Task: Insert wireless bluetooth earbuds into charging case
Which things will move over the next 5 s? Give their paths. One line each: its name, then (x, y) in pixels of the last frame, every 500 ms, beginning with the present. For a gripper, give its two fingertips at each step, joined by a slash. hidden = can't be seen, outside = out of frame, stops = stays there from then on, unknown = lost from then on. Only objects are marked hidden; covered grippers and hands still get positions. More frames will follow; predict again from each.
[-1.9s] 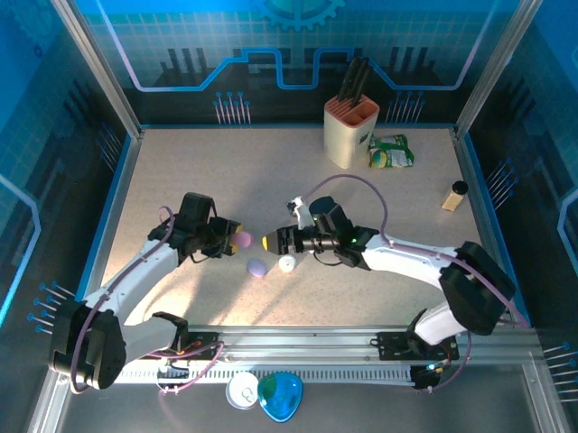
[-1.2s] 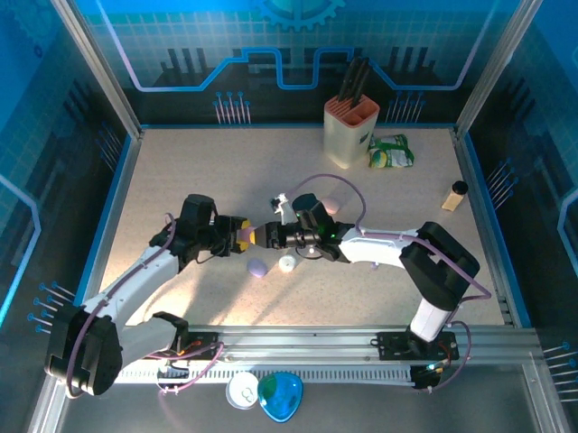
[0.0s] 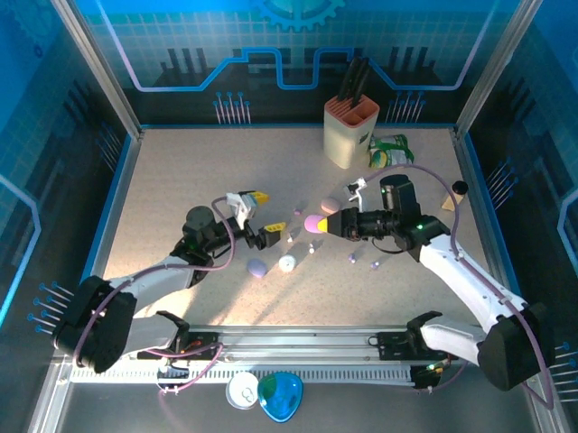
pink-purple charging case: (316, 224) (312, 219) (306, 218) (306, 219) (307, 220) (306, 222) (305, 225) (304, 228) (303, 228) stops
robot's left gripper: (269, 196)/(285, 220) (293, 209)/(299, 243) (305, 207)/(310, 235) (307, 212)/(311, 232) (308, 216)/(310, 228) (308, 217)/(310, 228) (304, 222)/(306, 233) (304, 225)/(306, 236) (303, 225)/(305, 236) (304, 229)/(305, 239) (300, 229)/(302, 239)
robot's right gripper: (321, 224)/(324, 226) (317, 218)/(318, 221) (311, 217)/(311, 221) (311, 217)/(311, 221) (312, 219)/(311, 223) (313, 216)/(313, 224) (315, 214)/(327, 202) (307, 239)/(317, 210) (307, 232)/(319, 204) (309, 215)/(324, 191) (326, 208)/(344, 188)

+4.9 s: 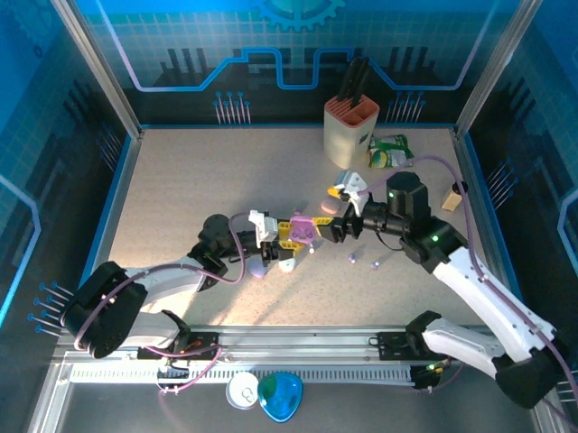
pink-purple charging case: (302, 229) (288, 226) (285, 228) stops
robot's left gripper: (302, 229)/(304, 240) (289, 226)/(291, 236) (284, 229)/(287, 240) stops
robot's right gripper: (315, 214)/(332, 190) (334, 208)/(351, 207) (305, 215)/(320, 220) (282, 222)/(293, 227) (272, 225)/(284, 230) (271, 227)/(282, 233) (266, 224)/(274, 228) (268, 226)/(273, 228) (272, 227)/(276, 228) (307, 226)/(311, 228) (329, 238)/(334, 240)

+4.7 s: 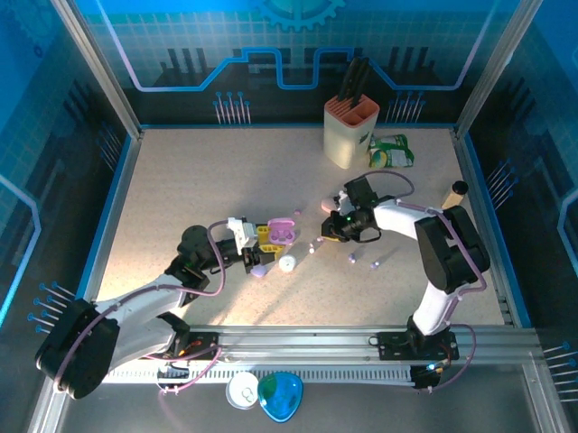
pink-purple charging case: (282, 231) (282, 231) (282, 232) (283, 232) (284, 231) (285, 230) (286, 228) (287, 220) (285, 219) (285, 219) hidden
pink-purple earbud: (320, 239) (326, 240) (332, 242) (338, 241) hidden hidden hidden hidden hidden hidden hidden
robot's left gripper: (280, 232)/(284, 242) (281, 233)/(284, 243) (281, 233)/(284, 243) (281, 233)/(284, 243) (282, 234)/(285, 244) (283, 235)/(286, 245) (284, 228)/(288, 238) (285, 220)/(289, 229) stops
robot's right gripper: (324, 234)/(328, 236) (327, 237)/(333, 240) (329, 238)/(333, 239) (343, 235)/(347, 235) (354, 239)/(358, 238) (356, 238)/(360, 237) (342, 226)/(346, 225) (307, 211)/(311, 209) (286, 214)/(291, 212) (284, 214)/(288, 213) (280, 216)/(289, 213)

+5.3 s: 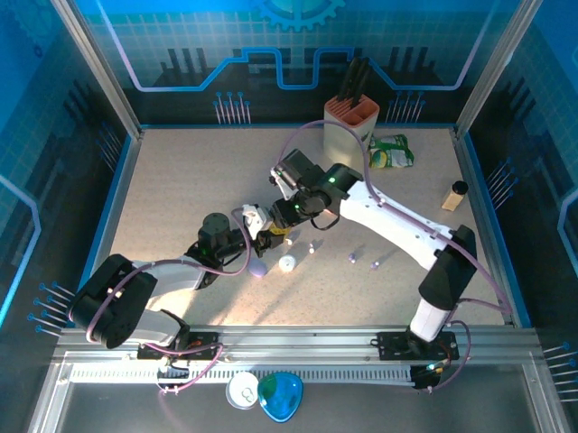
pink-purple earbud: hidden (297, 212) hidden hidden hidden hidden (297, 212) hidden (314, 235) (316, 235) (305, 225)
robot's left gripper: (284, 217)/(289, 225) (276, 215)/(281, 223) (272, 212)/(277, 220) (271, 215)/(276, 223) (271, 215)/(276, 223) (270, 216)/(276, 224) (271, 216)/(276, 224) (271, 216)/(276, 224) (272, 219)/(277, 227) (273, 221)/(278, 229) (276, 222)/(280, 230)
robot's right gripper: (279, 216)/(292, 211) (313, 204)/(327, 204) (305, 204)/(317, 209) (290, 214)/(300, 220) (289, 205)/(299, 211) (293, 201)/(301, 206) (296, 201)/(299, 203) (305, 210)/(309, 212) (318, 232)/(322, 233) (320, 233)/(325, 231) (310, 226)/(315, 223)

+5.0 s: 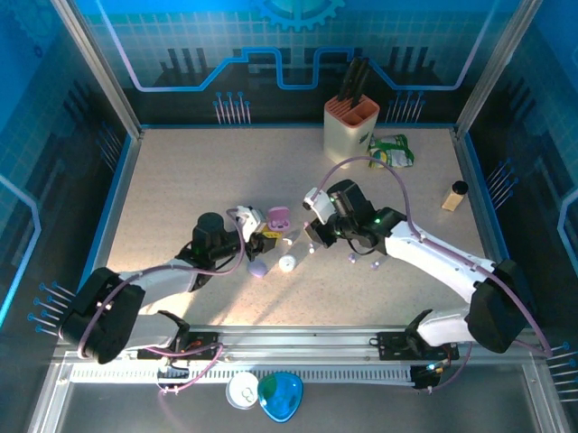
pink-purple earbud: (305, 225) (289, 218) (289, 222) (286, 223) (286, 222) (286, 222) (286, 222) hidden hidden hidden hidden
robot's right gripper: (310, 226)/(314, 223) (294, 220)/(298, 216) (293, 224)/(297, 220) (291, 223)/(294, 219) (288, 223)/(296, 214) (293, 201)/(305, 192) (287, 199)/(300, 192) (286, 202)/(302, 193) (284, 211)/(299, 215) (282, 212)/(289, 216) (286, 212)/(289, 214)

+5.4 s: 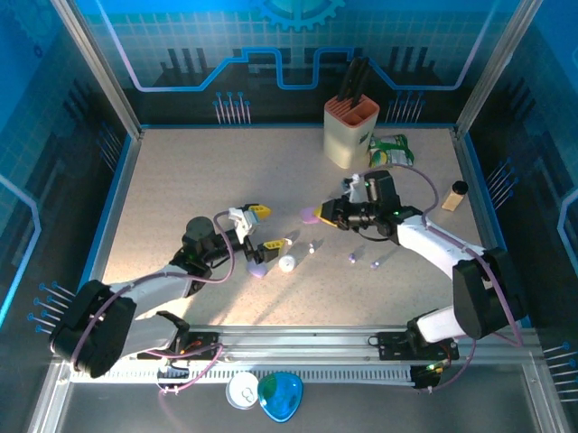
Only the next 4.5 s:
pink-purple charging case: (311, 216) (327, 220) (343, 225) (359, 229) (359, 229) (359, 228) (359, 228) (359, 228) (359, 228) hidden
white charging case: (287, 262) (287, 262) (287, 262) (287, 262) hidden hidden hidden hidden (301, 253) (298, 252)
robot's left gripper: (271, 210)/(285, 237) (263, 217)/(280, 243) (238, 211)/(266, 223) (205, 233)/(236, 226) (205, 243)/(236, 233) (205, 247)/(237, 237) (207, 247)/(239, 238) (211, 249)/(243, 242) (242, 243)/(269, 239) (272, 245)/(287, 244)
robot's right gripper: (319, 212)/(322, 214) (356, 225)/(360, 227) (358, 226)/(371, 233) (348, 214)/(376, 217) (291, 254)/(317, 239) (279, 266)/(302, 249) (285, 267)/(300, 254) (289, 263)/(299, 254) (300, 257)/(307, 243) (297, 255)/(302, 240)

